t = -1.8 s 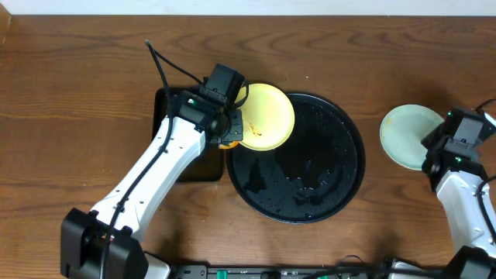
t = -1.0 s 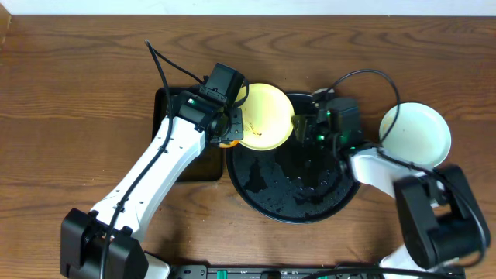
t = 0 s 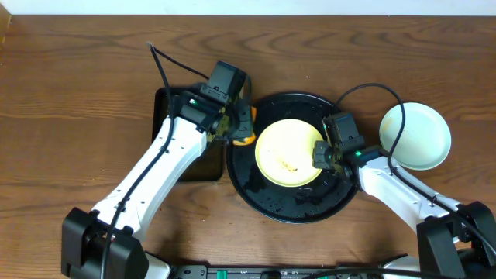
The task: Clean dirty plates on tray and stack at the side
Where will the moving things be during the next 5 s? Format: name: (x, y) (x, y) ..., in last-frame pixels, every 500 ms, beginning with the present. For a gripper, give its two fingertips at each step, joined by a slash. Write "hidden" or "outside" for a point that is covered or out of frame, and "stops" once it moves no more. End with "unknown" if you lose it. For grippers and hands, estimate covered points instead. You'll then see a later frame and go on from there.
green and orange sponge: (244, 128) (291, 157) (301, 167) (304, 171) (272, 150) (225, 131) (195, 129) (177, 142) (183, 139) (188, 136) (188, 136)
robot's left gripper: (239, 127)/(240, 127) (286, 155)/(288, 155) (300, 168)/(301, 168) (298, 176)/(300, 176) (262, 150)/(263, 149) (217, 128)/(219, 127) (191, 126)/(192, 126) (171, 141)/(172, 141) (179, 141)/(180, 141) (172, 126)/(188, 124) (168, 139)/(187, 135)
robot's right gripper: (324, 151)/(324, 151) (325, 155)/(325, 155) (326, 157)/(326, 157) (327, 158)/(327, 158) (327, 159)/(327, 160) (323, 157)/(330, 158) stops

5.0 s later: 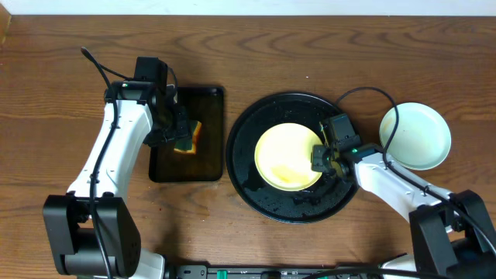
yellow plate: (289, 157) (299, 136) (322, 123) (333, 113) (375, 109) (403, 128) (415, 136) stops
robot's left gripper: (168, 139)/(187, 135) (167, 141)/(187, 137) (167, 141)/(187, 137) (167, 141)/(187, 136) (167, 141)/(187, 137) (167, 141)/(187, 137) (163, 141)/(191, 135) (158, 171)/(189, 165) (136, 180)/(173, 181) stops
robot's right gripper: (320, 157)/(321, 158) (333, 132)/(333, 132) (357, 113)/(357, 113) (356, 105)/(356, 105) (428, 115)/(428, 115) (451, 140)/(457, 145) (377, 130)/(399, 137) (360, 162)/(396, 170) (373, 168)/(417, 171) (367, 190)/(408, 195) (357, 174)/(401, 168)

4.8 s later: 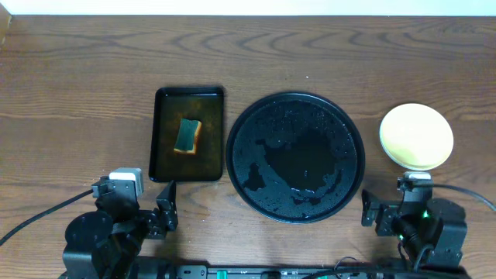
robot's left gripper: (135, 182)/(172, 183) (136, 183)/(173, 184) (136, 183)/(173, 184) (136, 183)/(173, 184) (137, 181)/(174, 182) (149, 156)/(183, 159) stops
robot's right gripper: (364, 191)/(406, 192) (353, 162)/(397, 154) stops

